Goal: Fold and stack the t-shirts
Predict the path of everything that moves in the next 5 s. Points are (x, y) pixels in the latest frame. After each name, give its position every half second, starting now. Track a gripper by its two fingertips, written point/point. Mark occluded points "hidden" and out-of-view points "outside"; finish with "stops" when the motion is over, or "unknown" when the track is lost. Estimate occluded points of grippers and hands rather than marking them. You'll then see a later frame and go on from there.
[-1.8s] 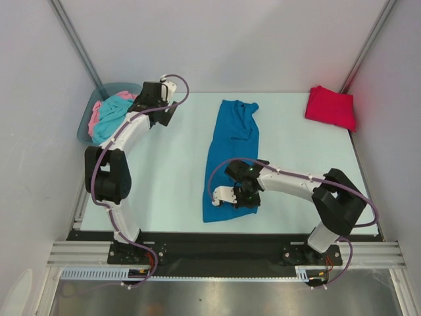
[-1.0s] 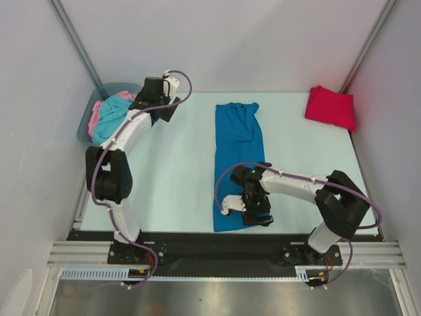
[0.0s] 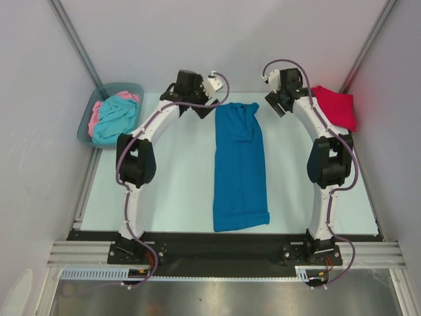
robot's left gripper: (198, 95)/(210, 111) (203, 122)/(214, 125) (208, 129)/(217, 128) (213, 123)/(221, 121) (222, 121)/(228, 120) (224, 126)/(228, 125) (219, 122)/(229, 122) (212, 112)/(225, 113) (214, 119)/(227, 121) (216, 122)/(223, 122) (218, 124)/(218, 124)
robot's right gripper: (282, 110)/(297, 98) (286, 121)/(299, 106) (294, 119)/(306, 102) (292, 121)/(303, 103) (289, 121)/(300, 102) (286, 120)/(297, 102) (286, 120)/(296, 102) (286, 120)/(296, 102) (282, 117)/(292, 99) (279, 117)/(289, 98) (276, 116)/(286, 98)

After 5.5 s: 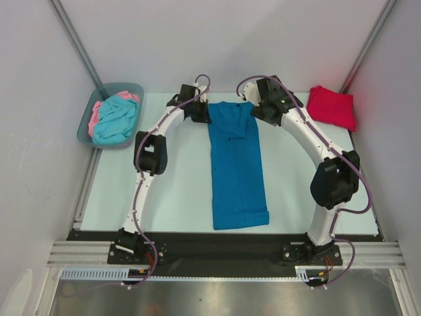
robot's left gripper: (210, 123)/(210, 123) (198, 119)/(210, 119) (191, 117)/(207, 120) (176, 109)/(194, 117) (172, 108)/(189, 119) (173, 108)/(190, 119) (173, 108)/(190, 119) (175, 103)/(192, 115) (175, 101)/(192, 113) stops
robot's right gripper: (276, 116)/(285, 97) (273, 116)/(283, 97) (275, 122)/(275, 122) (261, 109)/(261, 109) (249, 107)/(249, 107) (240, 106)/(240, 106) (239, 109)/(239, 109) (244, 98)/(244, 98) (250, 108)/(250, 108) (243, 112)/(243, 112) (244, 113)/(244, 113)

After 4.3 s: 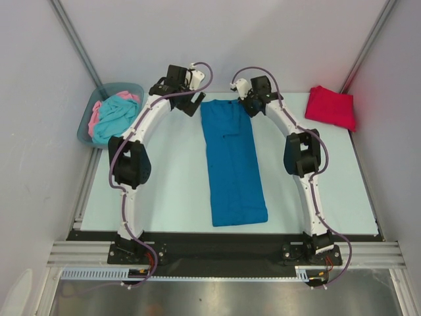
robot's left gripper: (176, 99)/(193, 111) (177, 99)/(194, 111) (177, 99)/(193, 112) (177, 100)/(194, 112) (175, 101)/(191, 115) (180, 125)/(187, 146) (172, 137)/(182, 156) (148, 140)/(166, 153) (148, 128)/(167, 140) (139, 136)/(159, 149) (139, 131)/(158, 144)
robot's right gripper: (246, 112)/(246, 112) (243, 116)/(243, 116) (244, 111)/(244, 111) (247, 108)/(247, 108) (258, 110)/(264, 103) (272, 142)/(278, 123) (256, 183)/(256, 164) (252, 205)/(249, 186) (255, 219)/(250, 199) (277, 177)/(283, 156) (297, 112)/(317, 93)

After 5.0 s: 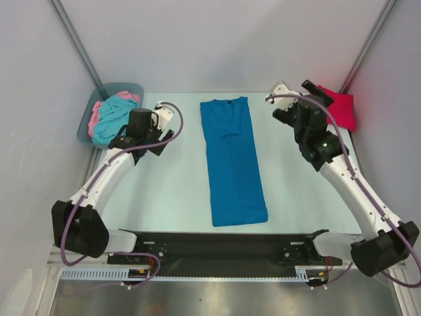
robot's left gripper: (138, 131)/(158, 144) (137, 141)/(156, 154) (139, 146)/(158, 159) stops
robot's right gripper: (298, 109)/(319, 91) (266, 201)/(266, 180) (249, 207)/(248, 187) (242, 212)/(243, 189) (244, 236)/(240, 213) (243, 236)/(238, 214) (240, 232)/(235, 210) (238, 230)/(234, 209) (236, 227)/(233, 209) (238, 224)/(235, 209) (240, 218)/(240, 218)

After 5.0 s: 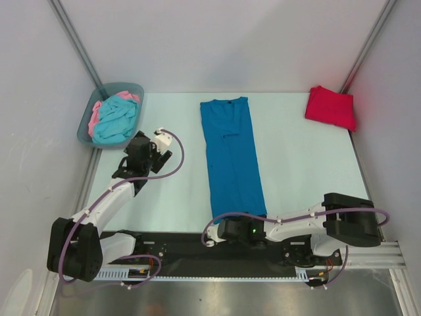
blue t-shirt: (234, 163) (233, 161) (232, 153) (230, 142) (230, 141) (230, 138) (230, 136) stops
robot's right gripper: (240, 218)/(240, 217) (239, 214)/(239, 214) (233, 196)/(233, 196) (236, 167)/(236, 167) (229, 148)/(229, 148) (229, 137)/(229, 137) (229, 132)/(229, 131) (230, 130)/(230, 123) (230, 114)/(234, 100) (238, 116)/(238, 116) (239, 150)/(239, 149)

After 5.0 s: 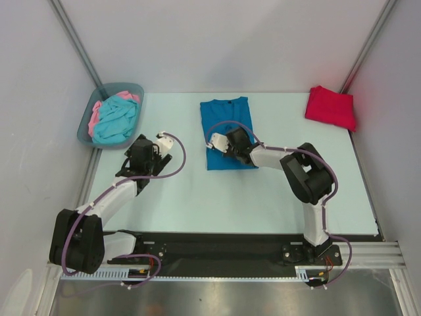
robot's right gripper: (239, 151)/(239, 149) (237, 148)/(238, 146) (238, 145)/(238, 145) (244, 132)/(244, 132) (250, 127)/(250, 127) (253, 119)/(255, 116) (252, 124)/(257, 116) (230, 131)/(234, 122) (222, 139)/(224, 130) (220, 144)/(221, 137) (222, 136)/(222, 136)

